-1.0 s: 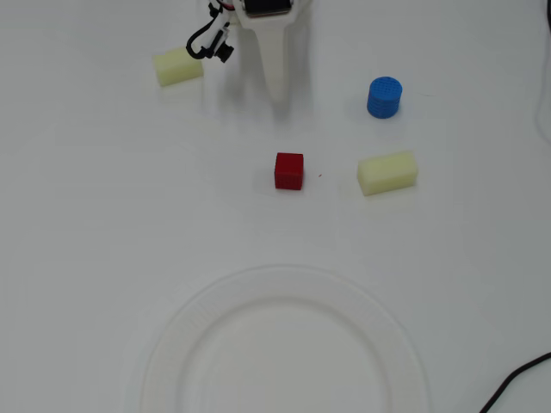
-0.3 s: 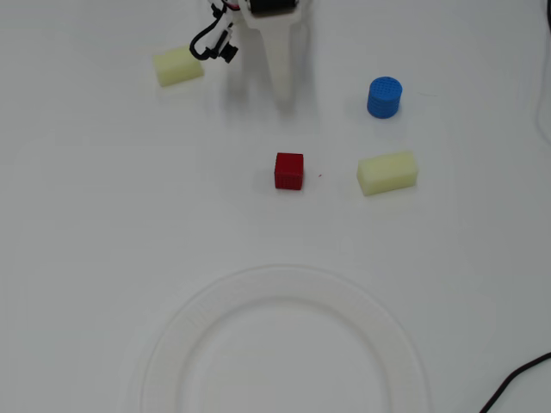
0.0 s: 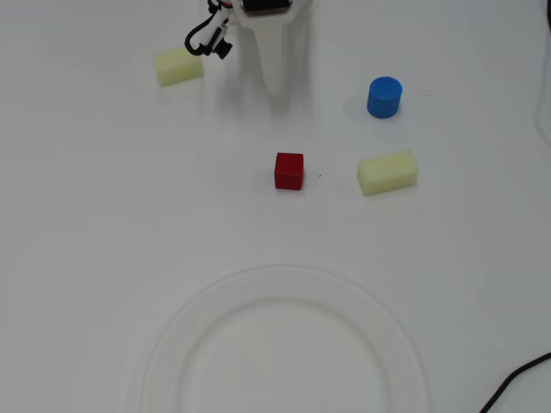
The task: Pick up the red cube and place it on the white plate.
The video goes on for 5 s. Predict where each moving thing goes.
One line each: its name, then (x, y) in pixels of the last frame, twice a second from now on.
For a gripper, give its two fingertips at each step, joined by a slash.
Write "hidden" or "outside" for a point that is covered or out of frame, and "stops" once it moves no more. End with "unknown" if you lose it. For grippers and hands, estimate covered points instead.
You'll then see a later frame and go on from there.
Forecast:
red cube: (289, 171) (289, 171) (289, 171) (289, 168) (288, 166) (284, 148) (274, 163) (267, 240) (264, 309) (251, 333) (251, 333)
gripper: (278, 81)/(278, 81) (304, 69)/(305, 73) (314, 90)/(315, 138) (298, 135)/(294, 191) (295, 162)/(295, 187) (288, 160)/(288, 162) (280, 159)/(280, 158) (277, 259)/(277, 260) (283, 306)/(283, 310) (279, 233)/(267, 286) (270, 98)/(254, 121)

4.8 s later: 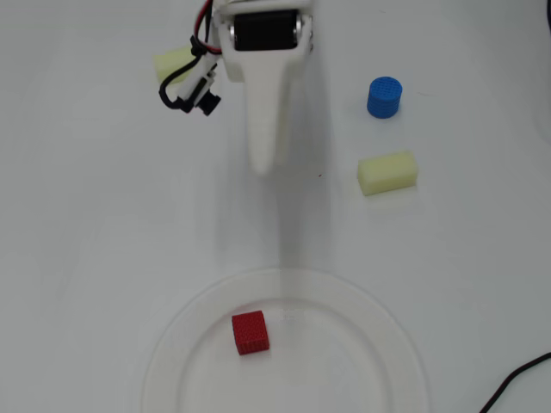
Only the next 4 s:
gripper: (276, 146)/(257, 190) (260, 68)/(249, 74) (256, 97)/(248, 116) (263, 96)/(263, 97) (256, 97)/(256, 97) (268, 96)/(268, 96) stops

